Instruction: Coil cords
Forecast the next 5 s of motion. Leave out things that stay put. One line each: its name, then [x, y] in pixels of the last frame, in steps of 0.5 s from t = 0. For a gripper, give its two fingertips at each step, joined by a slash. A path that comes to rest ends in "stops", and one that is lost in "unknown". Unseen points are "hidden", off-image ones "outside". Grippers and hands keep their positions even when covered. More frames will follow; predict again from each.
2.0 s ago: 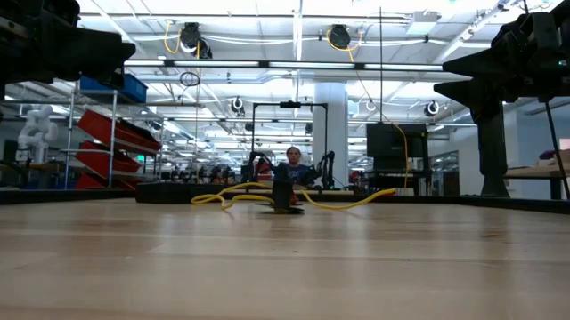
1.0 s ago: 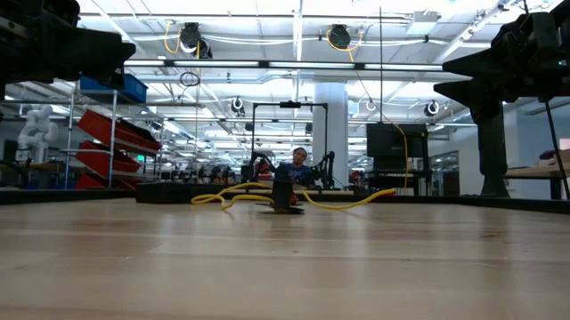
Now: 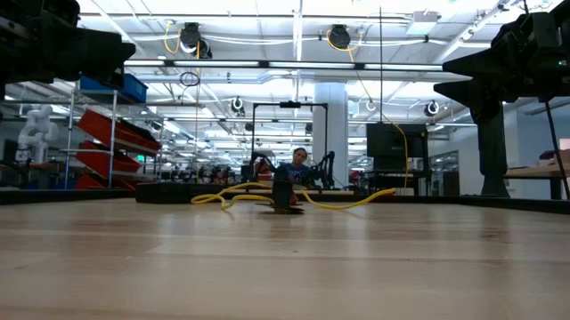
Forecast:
robot's left gripper: [135, 49]/[121, 41] [135, 49]/[121, 41] [136, 50]/[122, 42] [136, 50]/[123, 42] [136, 50]/[123, 42] [137, 40]/[123, 31] [137, 40]/[123, 31] [137, 40]/[124, 32] [142, 44]/[131, 35] stops
robot's right gripper: [443, 69]/[434, 88] [443, 69]/[434, 88] [443, 69]/[434, 88] [443, 69]/[434, 88] [443, 68]/[434, 87] [444, 56]/[434, 76] [444, 56]/[434, 76] [444, 56]/[434, 76] outside outside [415, 68]/[408, 84]

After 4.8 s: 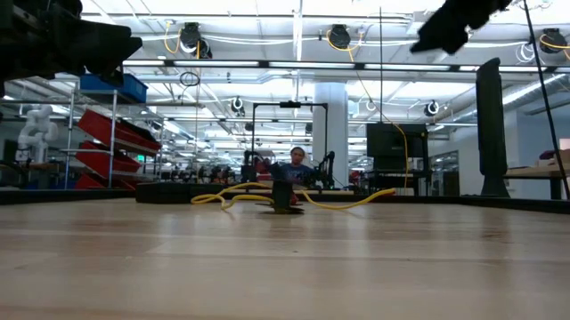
robot's left gripper: [142, 43]/[131, 34] [142, 43]/[131, 35] [142, 43]/[131, 35] [142, 43]/[131, 35] [142, 45]/[131, 36] [149, 63]/[140, 56] [153, 95]/[147, 89] [168, 114]/[163, 109] [184, 124]/[180, 120] [211, 114]/[208, 110] [231, 111]/[229, 108]
robot's right gripper: [418, 36]/[410, 52] [376, 54]/[369, 74] outside outside [348, 33]/[344, 44] [355, 82]/[351, 90] [334, 96]/[334, 105] [309, 137]/[308, 135] [289, 180]/[289, 166] [286, 183]/[287, 171] [286, 182]/[287, 171]

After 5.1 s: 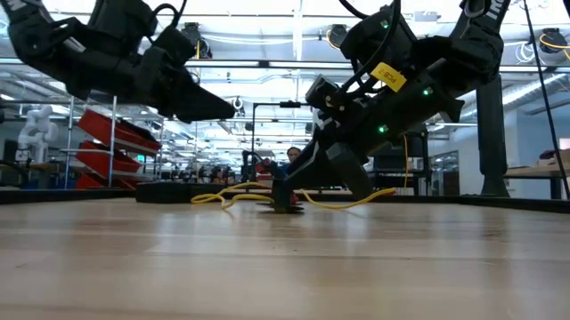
black spool: [282, 196] [277, 191] [273, 172] [307, 122] [365, 73] [388, 29] [385, 40] [380, 34] [378, 27] stops
yellow cord: [274, 196] [274, 195] [269, 189] [271, 172] [290, 154] [307, 140] [310, 143] [308, 140] stops
robot's left gripper: [236, 114]/[234, 110] [251, 120]/[249, 117] [252, 110]/[247, 107] [290, 63]/[289, 60] [346, 27]/[350, 23] [349, 28]/[356, 21] [346, 18]/[352, 9] [349, 19]/[354, 8] [358, 20]/[364, 10] [361, 15]/[362, 14] [360, 20]/[360, 20]
robot's right gripper: [286, 182]/[288, 171] [287, 186]/[289, 177] [284, 170]/[284, 170] [317, 108]/[317, 108] [373, 62]/[373, 62] [392, 25]/[392, 25] [388, 36]/[388, 36] [385, 28]/[385, 28] [383, 17]/[383, 17] stops

